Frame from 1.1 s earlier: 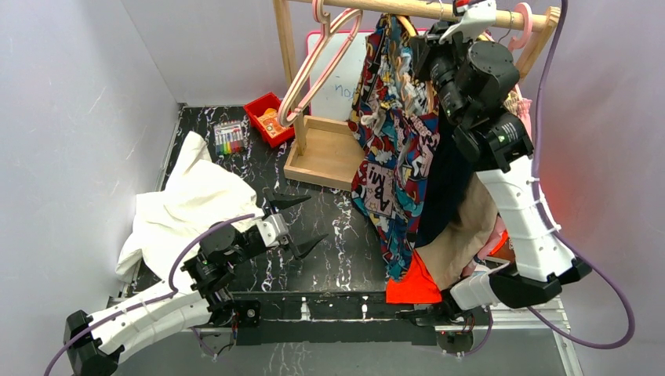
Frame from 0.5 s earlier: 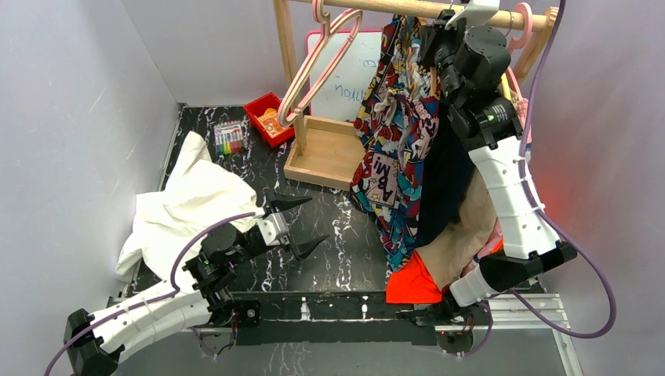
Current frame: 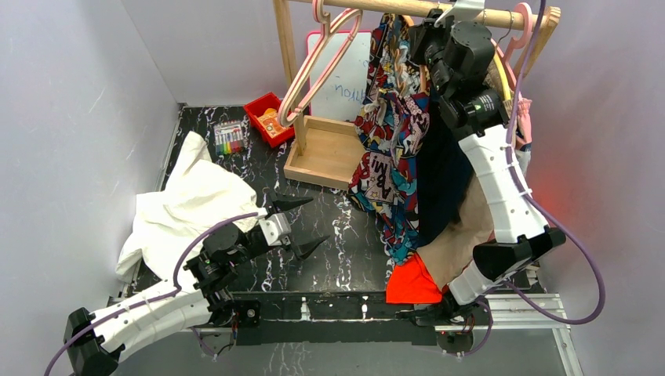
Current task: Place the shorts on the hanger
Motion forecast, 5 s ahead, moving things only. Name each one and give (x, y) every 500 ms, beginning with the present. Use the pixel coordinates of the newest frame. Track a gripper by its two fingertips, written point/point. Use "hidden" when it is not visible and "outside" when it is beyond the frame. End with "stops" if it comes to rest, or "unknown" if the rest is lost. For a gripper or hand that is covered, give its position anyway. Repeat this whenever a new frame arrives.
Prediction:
robot's right gripper: (413, 28)/(416, 28) (409, 35)/(412, 35) (410, 34)/(433, 36) (429, 59)/(455, 61) (417, 78)/(436, 78) (420, 75)/(425, 75) (410, 77)/(414, 77) (410, 77)/(431, 79) (431, 93)/(456, 93) (418, 73)/(442, 74) (407, 67)/(431, 69)

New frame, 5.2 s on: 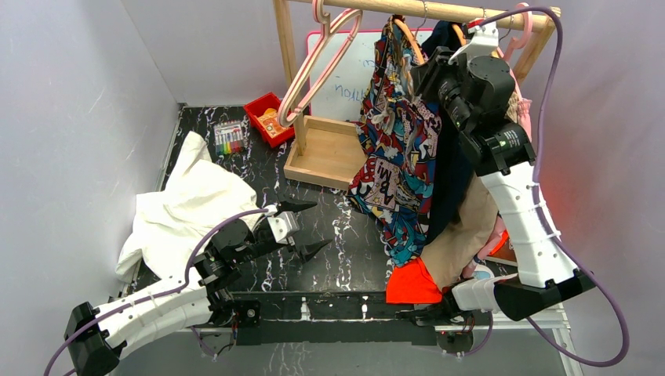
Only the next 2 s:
wooden clip hanger: (415, 51) (424, 52) stops
robot's left gripper: (318, 205)/(332, 238) (319, 205)/(333, 238) (315, 202)/(331, 234) (298, 190)/(321, 217) (241, 195)/(271, 201)
robot's right gripper: (412, 68)/(425, 69) (428, 73)/(436, 74) (406, 77)/(430, 76) (402, 110)/(421, 94) (338, 169)/(351, 152)

